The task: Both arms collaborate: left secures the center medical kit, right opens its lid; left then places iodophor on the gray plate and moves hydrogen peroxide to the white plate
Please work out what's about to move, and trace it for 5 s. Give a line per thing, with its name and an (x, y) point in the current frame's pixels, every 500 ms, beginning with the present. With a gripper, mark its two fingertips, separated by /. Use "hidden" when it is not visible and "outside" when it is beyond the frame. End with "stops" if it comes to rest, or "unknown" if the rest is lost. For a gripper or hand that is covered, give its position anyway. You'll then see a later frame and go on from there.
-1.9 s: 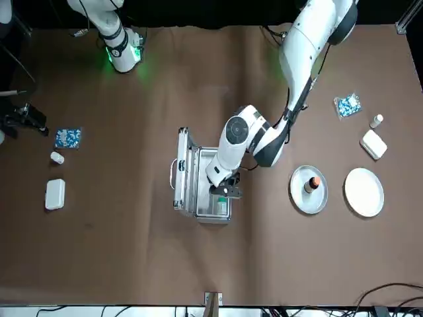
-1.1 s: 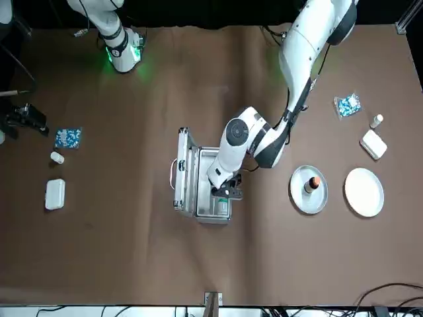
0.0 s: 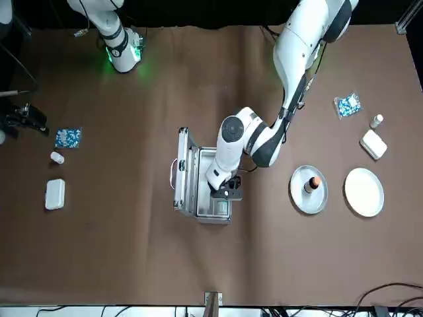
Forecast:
white bottle with green label: (223, 201) (223, 201) (223, 201) (232, 198) (243, 195) (262, 189) (295, 187) (332, 187) (354, 184) (362, 179) (367, 178)
right gripper: (219, 193)/(227, 193) (219, 193)/(227, 193) (219, 193)/(227, 193) (228, 189)/(236, 189) (237, 185)/(246, 184) (256, 179)/(264, 176) (291, 185)/(294, 177) (329, 185)/(331, 175) (355, 184)/(356, 172) (365, 182)/(366, 171) (371, 181)/(372, 170)

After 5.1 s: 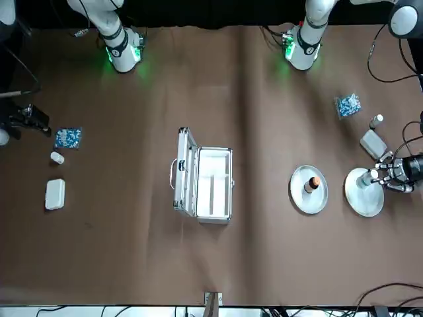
right gripper: (371, 181)/(373, 170) (373, 188)/(372, 178) (373, 188)/(370, 178) (372, 188)/(370, 177) (379, 191)/(373, 174) (387, 195)/(378, 170) (360, 194)/(353, 174) (331, 193)/(327, 179) (312, 191)/(310, 181) (321, 185)/(318, 176) (330, 180)/(327, 170)

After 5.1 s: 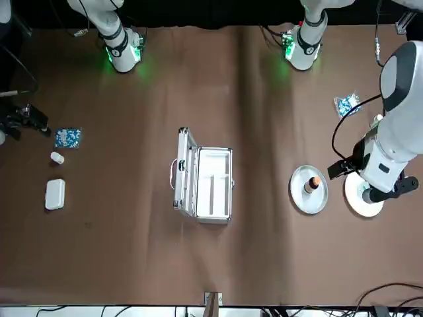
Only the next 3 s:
left gripper: (49, 137)/(51, 131) (49, 135)/(51, 130) (49, 135)/(51, 130) (49, 135)/(51, 130) (47, 136)/(49, 130) (40, 137)/(43, 131) (33, 137)/(36, 131)
right gripper: (331, 179)/(328, 169) (339, 168)/(335, 155) (341, 159)/(338, 145) (343, 149)/(341, 134) (342, 136)/(340, 120) (340, 131)/(338, 114) (340, 134)/(338, 117)

